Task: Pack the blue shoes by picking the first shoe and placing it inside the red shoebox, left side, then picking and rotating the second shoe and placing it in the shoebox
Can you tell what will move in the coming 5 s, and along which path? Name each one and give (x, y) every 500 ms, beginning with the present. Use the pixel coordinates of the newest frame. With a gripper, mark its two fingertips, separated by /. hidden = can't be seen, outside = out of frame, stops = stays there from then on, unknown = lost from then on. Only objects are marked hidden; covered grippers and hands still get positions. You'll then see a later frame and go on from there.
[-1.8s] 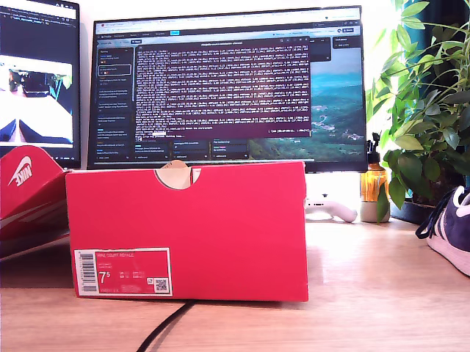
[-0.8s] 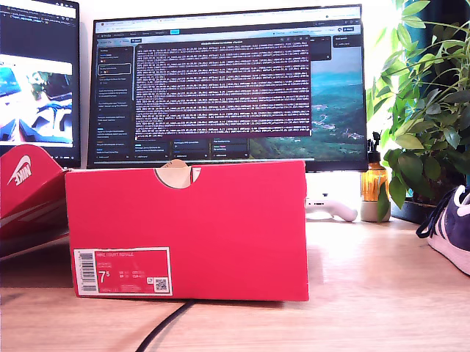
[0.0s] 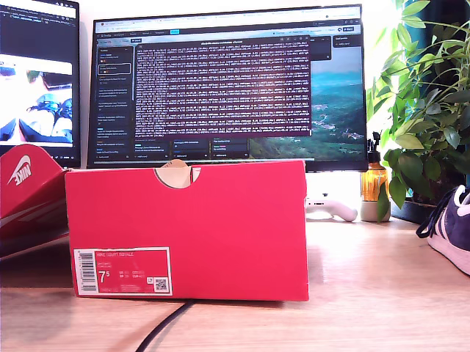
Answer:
blue sneaker with white stripes: (457, 230) (457, 230) (457, 230) (457, 230) (457, 230) (450, 202) (443, 173) (320, 95) (263, 126) (223, 147) (199, 168)
red Nike shoebox: (178, 230) (178, 230) (180, 230) (193, 227) (193, 227) (193, 227) (193, 227) (193, 227) (193, 227) (198, 225) (200, 223)
left gripper: outside (13, 224)/(17, 219) (66, 241)/(70, 236) (82, 230)/(86, 225) (82, 230)/(86, 225) (82, 230)/(86, 225) (82, 230)/(86, 225) (82, 230)/(86, 225) (82, 230)/(86, 225) (87, 227)/(91, 221) (90, 224)/(95, 218)
right gripper: outside outside (467, 148)/(469, 143) (454, 203)/(469, 202) (452, 239)/(469, 232) (434, 214)/(455, 209) (417, 183)/(439, 180) (279, 89)/(300, 99) (222, 114)/(244, 126) (183, 138)/(205, 150) (161, 160)/(182, 171)

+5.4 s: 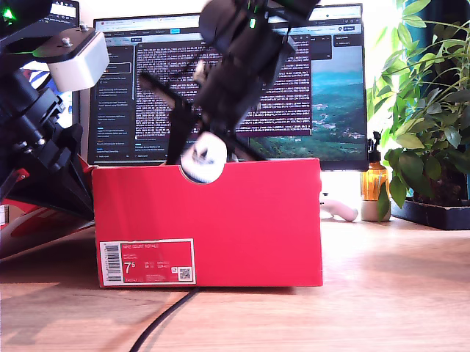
blue sneaker with white stripes: (197, 185) (192, 194) (187, 204) (176, 215) stops
right gripper: (164, 175)/(184, 183) (158, 182)/(179, 191) (152, 189)/(175, 199) (149, 159)/(172, 170) (181, 128)/(202, 139) (256, 150)/(283, 155) (322, 154)/(358, 152) (364, 145)/(402, 143) (440, 140)/(469, 131) (469, 139)/(469, 128) outside

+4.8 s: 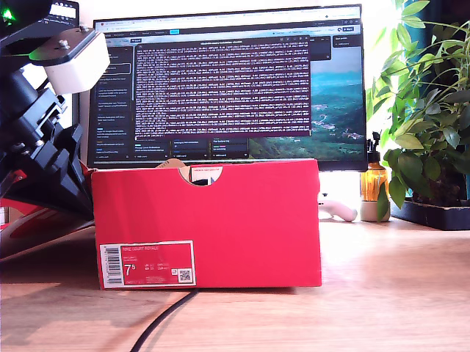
blue sneaker with white stripes: hidden hidden hidden hidden hidden (463, 227) (432, 140) (391, 51) (349, 12) (325, 10) (266, 101)

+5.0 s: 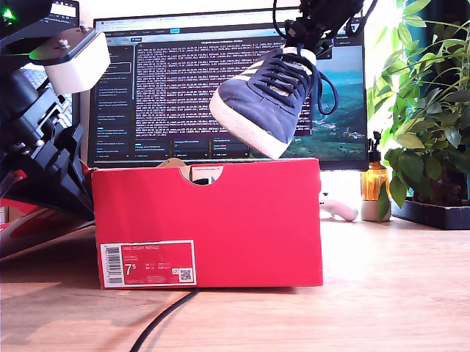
blue sneaker with white stripes: (176, 216) (176, 216) (176, 216) (176, 216) (176, 216) (187, 216) stops
blue sneaker with white stripes: (266, 101) (266, 129) (264, 166) (275, 176) (258, 187) hidden hidden hidden hidden hidden hidden
left gripper: (91, 221)/(95, 215) (91, 221)/(95, 215) (91, 221)/(95, 215) (91, 221)/(95, 215) (91, 221)/(95, 215) (95, 221)/(100, 215) (93, 224)/(97, 218) (81, 212)/(85, 206) (59, 180)/(65, 174) (41, 174)/(48, 169) (34, 162)/(40, 156)
right gripper: (279, 82)/(285, 85) (273, 111)/(279, 114) (267, 154)/(273, 157) (275, 163)/(281, 166) (252, 160)/(258, 163) (252, 153)/(257, 155) (245, 131)/(250, 133) (246, 133)/(251, 135) (326, 137)/(331, 139) (372, 124)/(377, 126) (426, 128)/(432, 130)

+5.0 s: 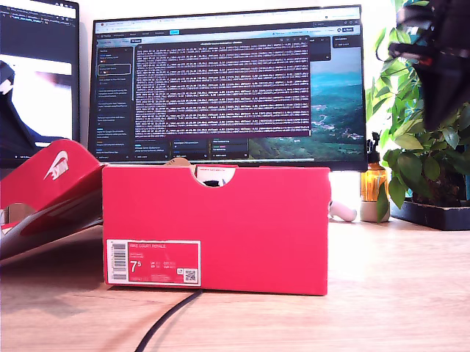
left gripper: (34, 162)/(40, 156) (29, 143)/(34, 139) outside outside outside outside outside outside outside outside outside
right gripper: (426, 128)/(432, 130) (429, 106)/(434, 109) (449, 115)/(455, 117) outside outside outside outside outside outside outside outside

